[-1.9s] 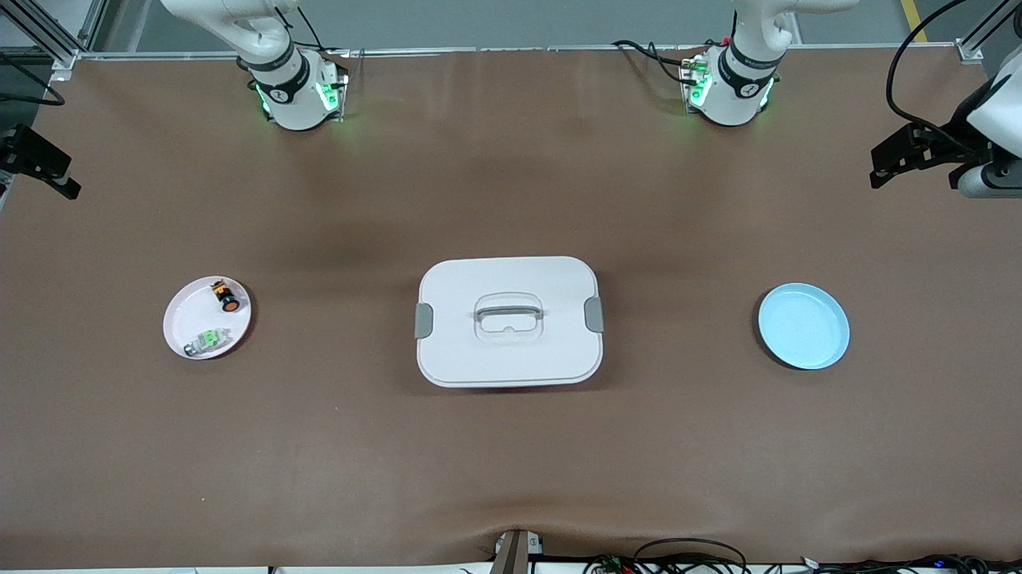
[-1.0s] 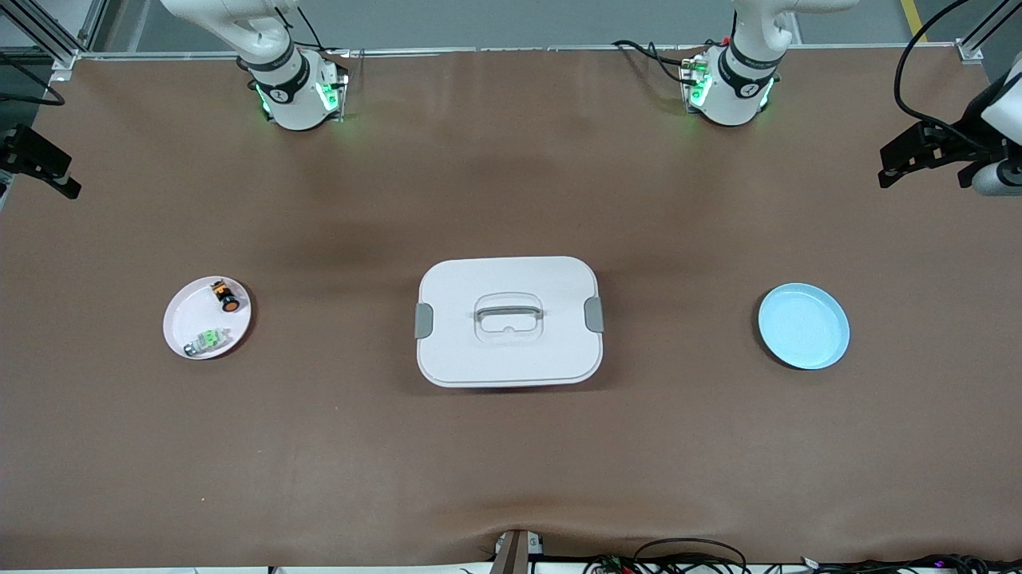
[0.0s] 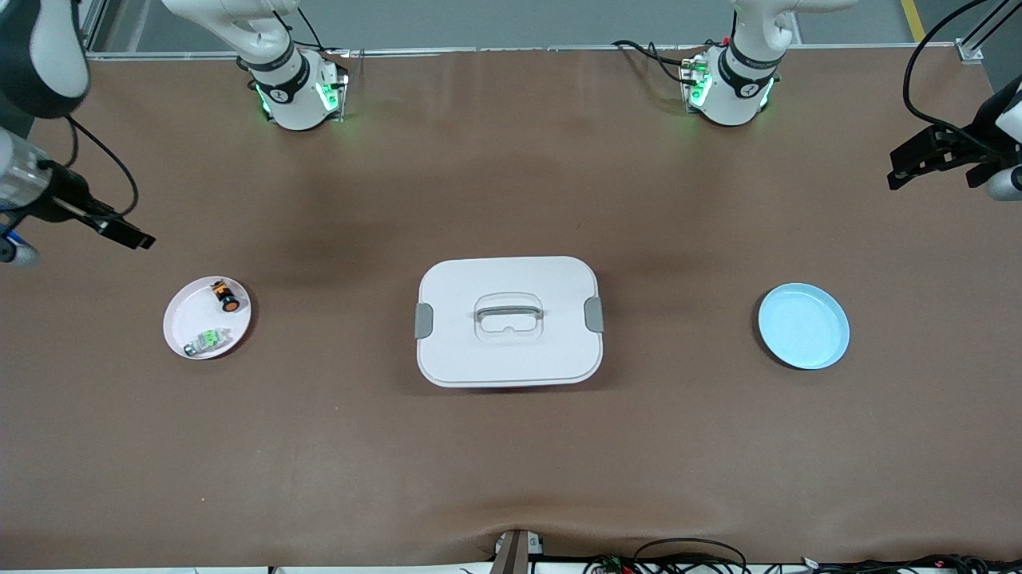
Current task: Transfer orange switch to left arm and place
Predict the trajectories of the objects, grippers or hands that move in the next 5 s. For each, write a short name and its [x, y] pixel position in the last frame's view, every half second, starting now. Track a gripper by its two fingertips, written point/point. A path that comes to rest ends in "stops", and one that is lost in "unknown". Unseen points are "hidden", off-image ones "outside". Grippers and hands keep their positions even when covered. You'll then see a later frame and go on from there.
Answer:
orange and black switch: [225, 297] [225, 297] [225, 297] [225, 297] [225, 297] [225, 297] [225, 297] [225, 297] [222, 289] [209, 267] [237, 221]
robot's left gripper: [893, 184]/[965, 182] [890, 186]/[961, 184] [889, 187]/[960, 185] [887, 188]/[958, 186] [887, 197]/[956, 194] [888, 198]/[957, 196] [884, 202]/[953, 199] [879, 206]/[948, 204] [876, 209]/[944, 208] [872, 217]/[940, 215] [871, 224]/[939, 223]
robot's right gripper: [109, 214]/[148, 242] [155, 232]/[187, 259] [173, 263]/[199, 291] [194, 281]/[216, 309] [203, 281]/[226, 308] [209, 280]/[232, 307] [214, 282]/[236, 307] [218, 283]/[236, 304] [218, 275]/[237, 296] [193, 251]/[216, 274] [235, 195]/[260, 227]

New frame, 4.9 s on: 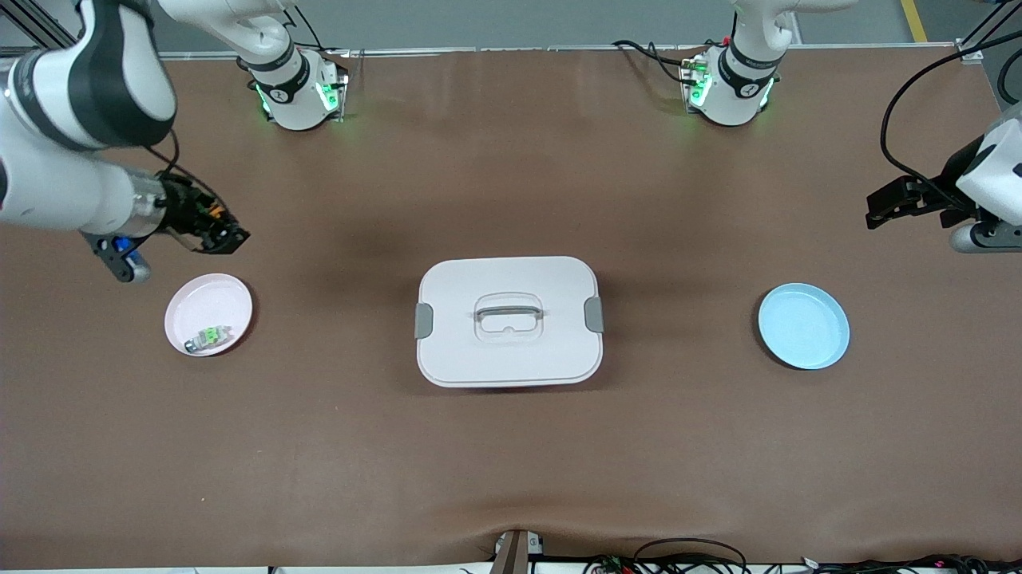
orange and black switch: [220, 228] [324, 184] [419, 163] [505, 162] [573, 164] [593, 165] [594, 164] [594, 164] [594, 164] [595, 164] [612, 182]
robot's left gripper: [871, 223]/[939, 222] [843, 230]/[909, 233] [785, 218]/[841, 231] [730, 183]/[780, 209] [664, 160]/[707, 194] [630, 154]/[666, 182] [620, 157]/[651, 181] [600, 163]/[632, 187] [585, 167]/[616, 189] [576, 168]/[597, 183] [580, 171]/[597, 183]
robot's right gripper: [221, 203]/[246, 234] [325, 159]/[345, 197] [433, 141]/[446, 180] [514, 156]/[518, 198] [592, 159]/[592, 201] [605, 161]/[605, 203] stops

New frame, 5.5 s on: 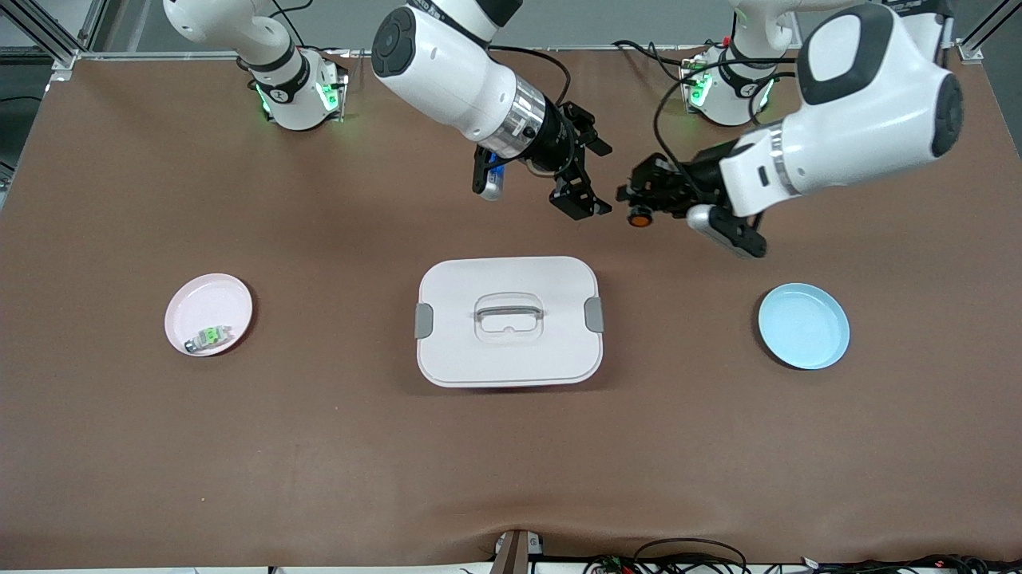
orange and black switch: [640, 210] [741, 258] [822, 300] [842, 318] [832, 327] [816, 333] [803, 336] stops
robot's left gripper: [620, 197]/[637, 207] [716, 246]/[734, 251] [803, 290]/[823, 296] [836, 306]/[852, 319] [829, 323]/[840, 340] [815, 322]/[823, 339] [799, 321]/[806, 338] [796, 314]/[813, 354] [807, 318]/[830, 358] [833, 312]/[873, 346] [827, 327]/[879, 341]
robot's right gripper: [608, 155]/[608, 209] [592, 149]/[598, 201] [498, 134]/[525, 180] [276, 149]/[327, 180] [122, 174]/[181, 189] [74, 203]/[133, 209] [79, 189]/[138, 194] [64, 190]/[124, 196] stops

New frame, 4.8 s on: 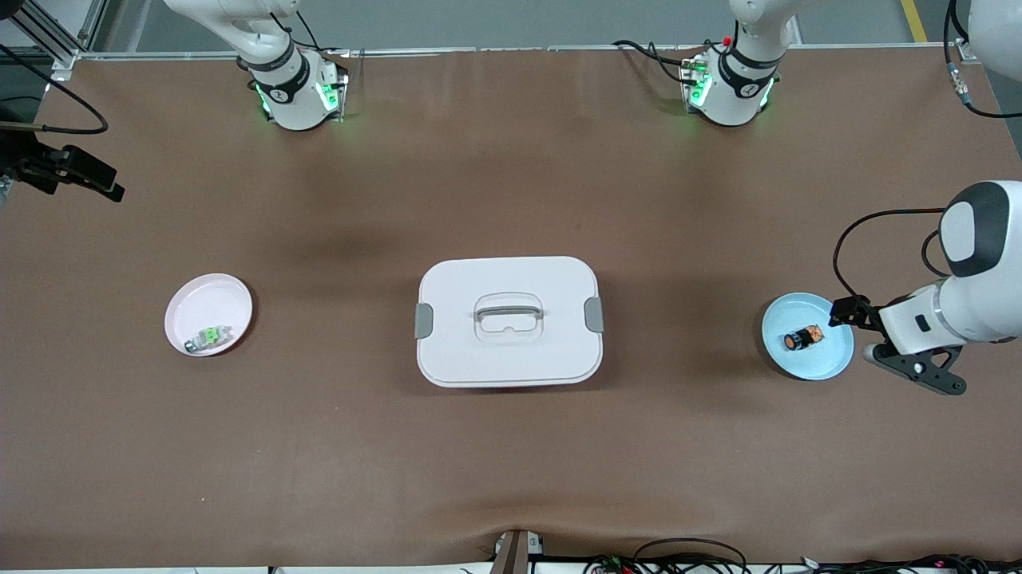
robot's left gripper: [834, 323]/[883, 344] [803, 333]/[855, 332] [793, 322]/[843, 309] [846, 306]/[900, 287] [855, 276]/[919, 264] [871, 222]/[941, 214] [883, 198]/[952, 193] [879, 185]/[947, 182] [870, 186]/[938, 183] stops

